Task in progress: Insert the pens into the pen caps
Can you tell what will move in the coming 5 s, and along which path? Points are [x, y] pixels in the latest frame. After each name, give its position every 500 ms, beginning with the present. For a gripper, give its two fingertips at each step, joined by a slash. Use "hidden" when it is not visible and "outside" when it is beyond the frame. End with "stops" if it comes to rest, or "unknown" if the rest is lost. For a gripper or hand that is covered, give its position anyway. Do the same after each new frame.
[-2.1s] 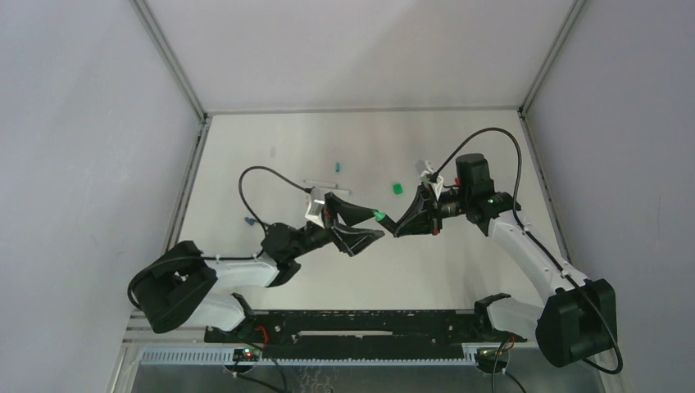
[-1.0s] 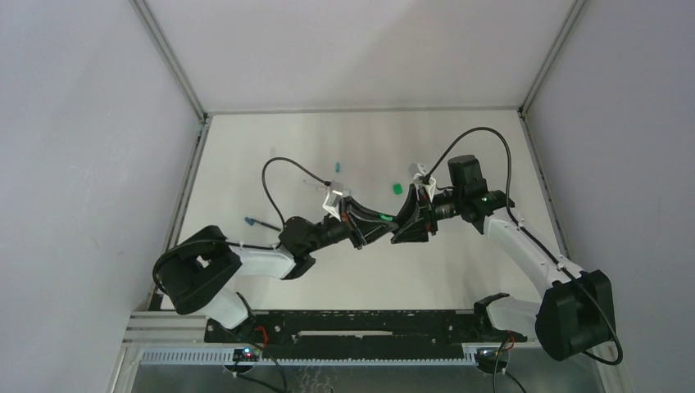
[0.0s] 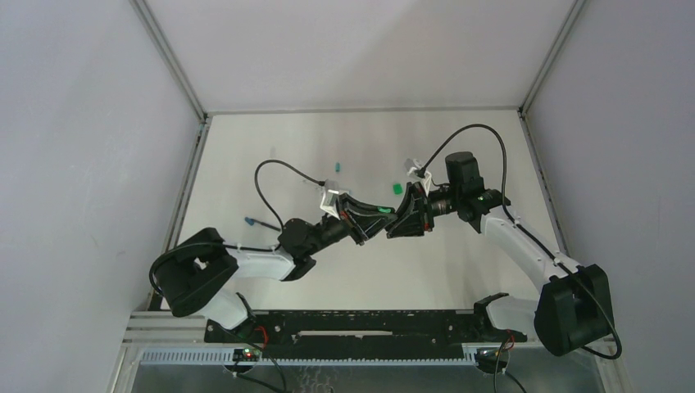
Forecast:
green pen cap: [397, 189] [397, 189] [397, 189] [397, 189] [397, 189] [397, 189] [397, 189] [397, 189] [397, 189] [394, 192] [368, 220]
black highlighter with green tip: [393, 215] [392, 215] [409, 208] [434, 190] [445, 182] [451, 178] stops
robot's left gripper: [393, 211]/[394, 214] [392, 209]/[393, 214] [352, 202]/[362, 222] [324, 197]/[347, 204] [359, 179]/[378, 177] [389, 174]/[400, 171] [388, 177]/[399, 173] [387, 182]/[398, 178] [393, 186]/[402, 184] [394, 188]/[400, 186] [365, 218]/[370, 217]
robot's right gripper: [387, 235]/[385, 229] [386, 233]/[386, 230] [400, 223]/[400, 219] [426, 201]/[427, 198] [439, 193]/[440, 190] [443, 189]/[445, 187] stops

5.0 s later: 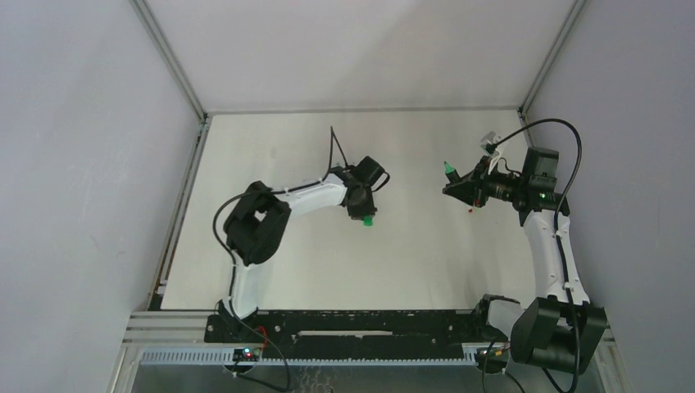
green pen cap: [368, 220] [347, 237] [346, 237] [346, 237] [346, 236] [345, 236] [344, 236] [345, 234] [346, 232] [367, 204] [382, 183]
black highlighter with green tip: [453, 176] [453, 177] [452, 177] [452, 177] [452, 177] [452, 177] [452, 177] [451, 177] [451, 178] [436, 187] [422, 194]
robot's left gripper: [365, 217]/[371, 216] [333, 236]/[350, 234] [331, 227]/[352, 228] [341, 224]/[358, 227] [340, 231]/[353, 233] [341, 234]/[353, 236] [340, 235]/[350, 236] [341, 235]/[350, 236] [344, 232]/[351, 233] [371, 197]/[377, 197] [382, 180]/[387, 178]
robot's right gripper: [445, 189]/[447, 186] [444, 189]/[446, 187] [444, 190]/[445, 187] [443, 190]/[445, 188] [443, 190]/[445, 188] [443, 190]/[445, 188] [443, 190]/[445, 188] [443, 190]/[445, 188] [442, 192]/[444, 189] [431, 201]/[432, 198] [412, 208]/[413, 206]

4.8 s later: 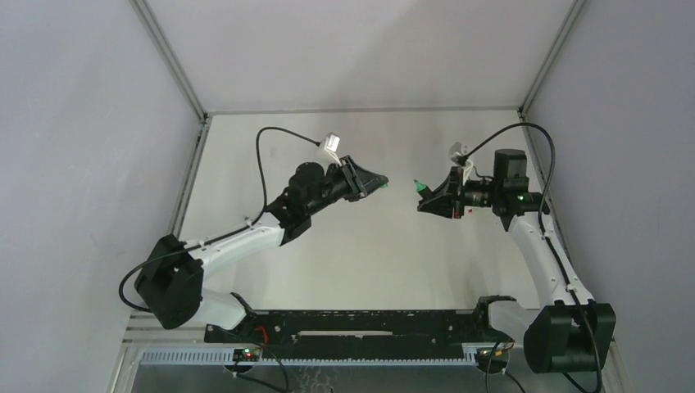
green pen cap: [382, 183] [381, 181] [382, 178] [388, 178] [393, 183] [397, 184] [401, 184] [404, 184] [408, 184] [412, 184] [412, 197]
black highlighter with green tip: [426, 193] [414, 195] [405, 196] [402, 196] [403, 196] [406, 195] [409, 195] [412, 195] [416, 195] [419, 196] [419, 207]
robot's left gripper: [381, 179]/[386, 178] [380, 180]/[385, 177] [377, 175]/[382, 171] [383, 174]/[388, 170] [388, 179]/[393, 175] [392, 181]/[398, 178] [401, 181]/[407, 178] [408, 178]/[416, 176] [411, 181]/[426, 178] [397, 200]/[420, 202] [371, 179]/[388, 199]
robot's right gripper: [418, 207]/[419, 204] [407, 206]/[409, 204] [399, 212]/[400, 210] [397, 211]/[398, 209] [397, 209]/[399, 207] [398, 208]/[400, 206] [404, 207]/[406, 205] [408, 206]/[410, 203] [410, 204]/[411, 202] [411, 207]/[411, 204] [412, 220]/[412, 217]

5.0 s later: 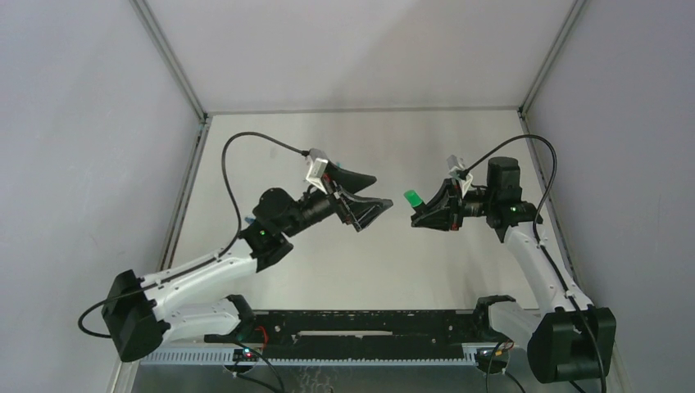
green pen cap: [412, 198] [413, 199] [415, 200] [414, 200] [413, 200] [413, 200] [413, 201] [415, 199] [419, 199] [422, 201] [425, 204]
robot's left gripper: [375, 179]/[390, 200] [409, 189]/[413, 204] [411, 187]/[414, 198] [412, 187]/[415, 197] [408, 179]/[411, 189] [407, 179]/[410, 190] [412, 187]/[414, 195] [414, 191]/[414, 192] [421, 194]/[421, 195] [421, 196]/[421, 197] [429, 201]/[429, 202]

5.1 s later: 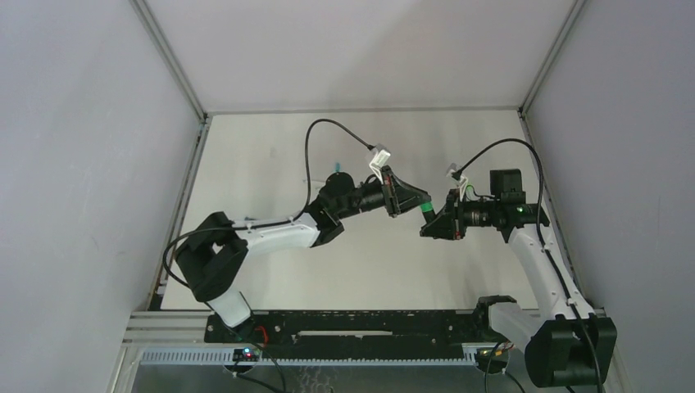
green pen cap: [426, 204] [428, 207] [431, 210] [433, 215] [435, 221] [431, 234] [422, 265] [402, 283] [381, 241] [367, 232] [369, 234]
black highlighter with green tip: [430, 215] [432, 218] [433, 221] [437, 225] [442, 230] [440, 237] [434, 223] [422, 191] [416, 204] [419, 218] [415, 218]
robot's left gripper: [429, 202]/[429, 203] [432, 204]/[432, 205] [435, 213]/[436, 214] [432, 215]/[432, 217] [437, 225]/[438, 227] [442, 236]/[442, 238] [423, 305]/[423, 306] [401, 270]/[401, 271] [381, 241]/[381, 241] [368, 234]/[369, 234] [369, 235]/[370, 236]
robot's right gripper: [420, 229]/[421, 227] [423, 227]/[424, 225] [422, 234]/[423, 232] [422, 238]/[422, 235] [434, 240]/[435, 235] [439, 252]/[440, 248] [424, 209]/[425, 205] [415, 205]/[416, 201] [412, 217]/[414, 216] [414, 228]/[417, 230] [416, 223]/[424, 227]

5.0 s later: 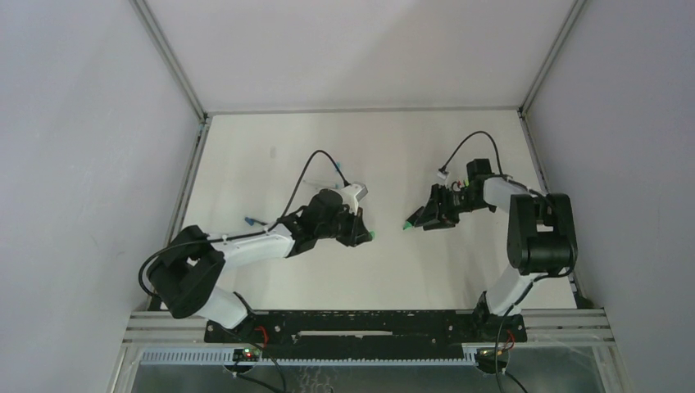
green pen cap: [369, 235] [371, 239] [368, 242] [363, 243] [360, 243] stops
robot's left gripper: [369, 235]/[370, 236] [374, 243]/[375, 243] [368, 245]/[369, 245] [362, 244]/[363, 244] [356, 240]/[361, 240] [347, 219]/[353, 220] [341, 214]/[348, 217] [366, 220]/[371, 222] [390, 205]/[396, 206] [404, 205]/[404, 205] [404, 204]/[404, 205]
robot's right gripper: [416, 223]/[424, 228] [416, 237]/[415, 210] [419, 241]/[412, 215] [421, 228]/[414, 209] [417, 227]/[410, 212] [419, 228]/[415, 218] [415, 229]/[414, 224] [409, 216]/[409, 211] [405, 220]/[406, 216] [405, 218]/[406, 214] [404, 225]/[407, 211]

